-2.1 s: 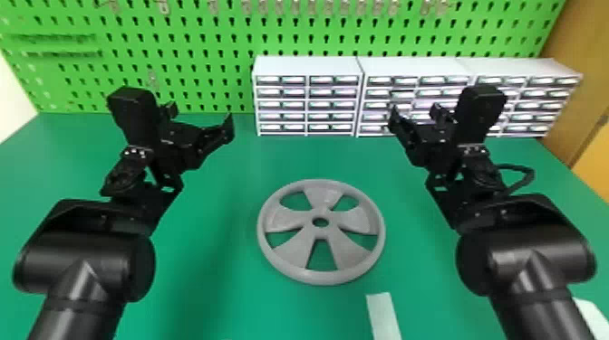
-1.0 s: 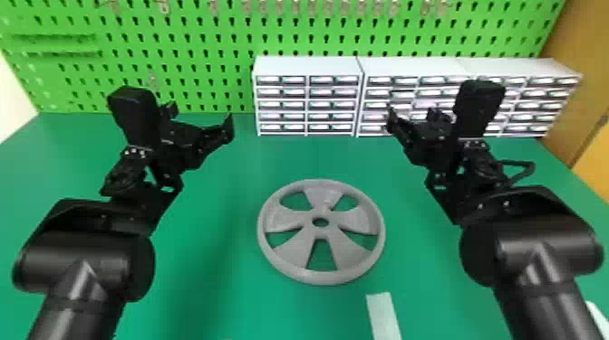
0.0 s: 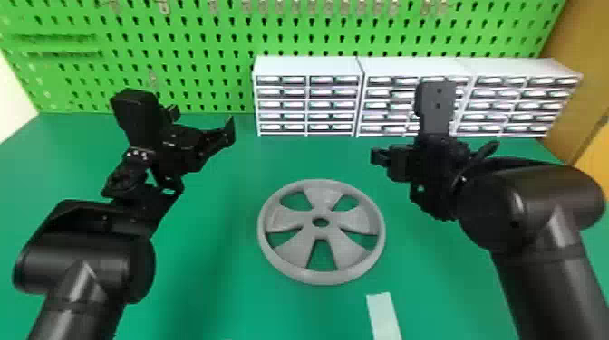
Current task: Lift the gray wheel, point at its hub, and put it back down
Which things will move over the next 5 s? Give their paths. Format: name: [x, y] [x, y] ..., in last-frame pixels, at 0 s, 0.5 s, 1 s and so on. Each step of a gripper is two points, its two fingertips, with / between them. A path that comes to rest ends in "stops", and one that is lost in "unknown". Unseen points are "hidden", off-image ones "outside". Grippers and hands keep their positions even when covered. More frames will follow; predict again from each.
gray five-spoke wheel: [322, 231] [322, 231] [322, 231] [322, 231] [322, 231] [322, 231] [322, 234] [325, 246] [326, 237] [326, 233] [331, 203]
robot's right gripper: [379, 150]/[413, 150] [374, 177]/[408, 177] [373, 200]/[406, 197] [367, 216]/[400, 213] [369, 229]/[401, 226] [369, 234]/[401, 231] [373, 235]/[395, 233] [382, 231]/[387, 230] [383, 227]/[388, 226] [384, 221]/[389, 221] [389, 192]/[394, 191]

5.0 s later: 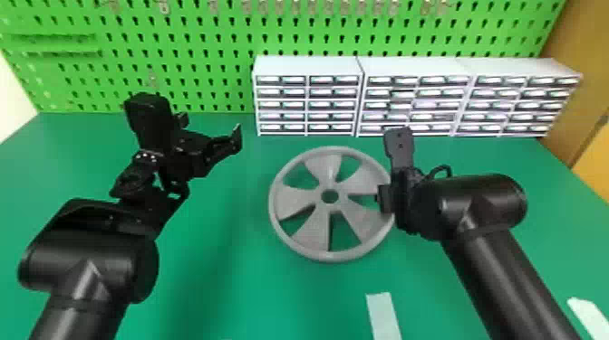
gray five-spoke wheel: [331, 203] [337, 166] [342, 127] [347, 88] [346, 66] [341, 56] [341, 57] [343, 57] [339, 56] [330, 59] [320, 63]
robot's left gripper: [193, 116]/[241, 127] [193, 117]/[241, 128] [195, 119]/[243, 131] [200, 123]/[248, 135] [209, 128]/[256, 141] [215, 136]/[260, 150] [241, 133]/[265, 142] [263, 133]/[264, 133] [264, 116]/[265, 116] [303, 107]/[304, 107] [314, 90]/[315, 90]
robot's right gripper: [389, 192]/[394, 191] [396, 157]/[402, 157] [412, 108]/[418, 108] [418, 78]/[425, 78] [417, 57]/[423, 57] [416, 49]/[422, 49] [415, 51]/[422, 51] [417, 50]/[424, 49] [416, 48]/[422, 48] [404, 50]/[411, 49] [389, 54]/[396, 54]

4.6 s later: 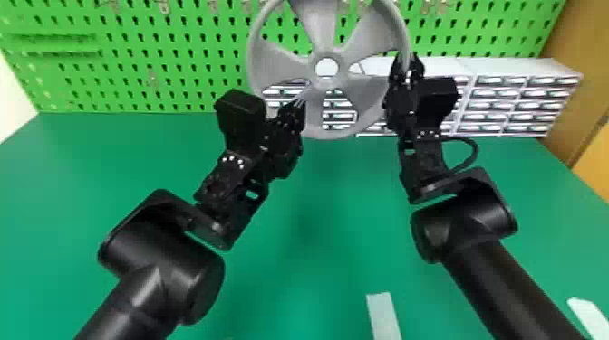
gray five-spoke wheel: [328, 60] [318, 64] [309, 69] [301, 72] [301, 72] [301, 72] [303, 72] [305, 72] [312, 70] stops
robot's left gripper: [306, 102]/[307, 102] [315, 90]/[315, 90] [308, 86]/[308, 86] [298, 82]/[299, 82] [298, 83]/[299, 83] [299, 83]/[299, 84] [300, 84]/[300, 84] [307, 84]/[308, 85] [300, 87]/[301, 87] [215, 99]/[216, 99] [116, 93]/[117, 94]
robot's right gripper: [403, 51]/[410, 50] [387, 55]/[394, 54] [380, 57]/[387, 56] [377, 60]/[383, 59] [376, 60]/[383, 59] [377, 59]/[383, 58] [376, 59]/[383, 58] [380, 60]/[387, 59] [386, 60]/[392, 59] [394, 59]/[401, 59] [391, 60]/[398, 59]

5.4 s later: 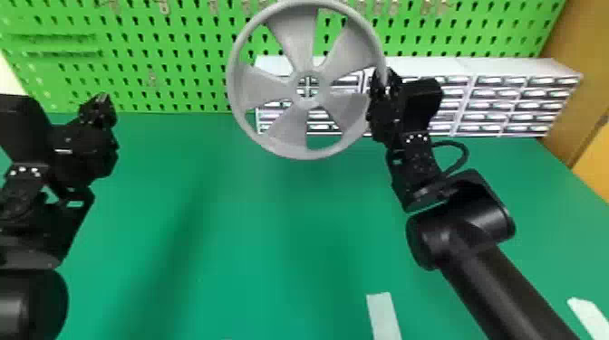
gray five-spoke wheel: [306, 79] [297, 120] [300, 165] [298, 207] [304, 229] [309, 238] stops
robot's left gripper: [110, 96]/[111, 96] [121, 102]/[122, 102] [129, 104]/[130, 104] [136, 106]/[136, 106] [140, 106]/[141, 106] [141, 107]/[142, 107] [142, 108]/[143, 108] [143, 108]/[144, 108] [144, 108]/[145, 109] [145, 110]/[146, 110] [153, 116]/[154, 117]
robot's right gripper: [379, 67]/[386, 66] [362, 103]/[368, 102] [358, 146]/[363, 145] [351, 187]/[356, 186] [355, 208]/[360, 207] [359, 215]/[363, 213] [360, 218]/[364, 217] [359, 219]/[364, 218] [353, 213]/[369, 210] [355, 206]/[382, 203] [378, 167]/[405, 169]

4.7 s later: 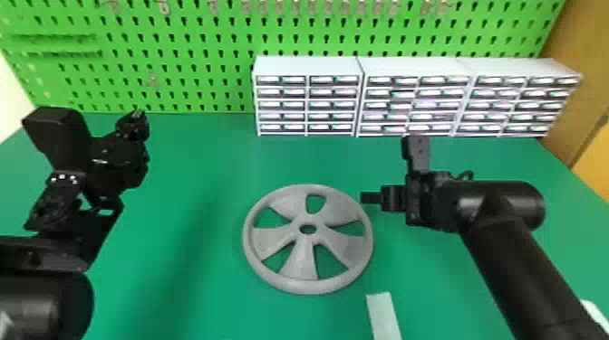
robot's left gripper: [147, 112]/[147, 112] [164, 119]/[165, 119] [178, 120]/[183, 121] [174, 112]/[207, 117] [193, 100]/[234, 107] [186, 99]/[234, 107] [174, 101]/[228, 108] [152, 64]/[210, 69] outside outside outside
robot's right gripper: [363, 194]/[390, 195] [393, 145]/[422, 148] [407, 113]/[442, 115] [385, 110]/[434, 109] [373, 116]/[420, 113] [382, 125]/[437, 122] [385, 123]/[440, 122] [402, 82]/[460, 81] outside outside outside

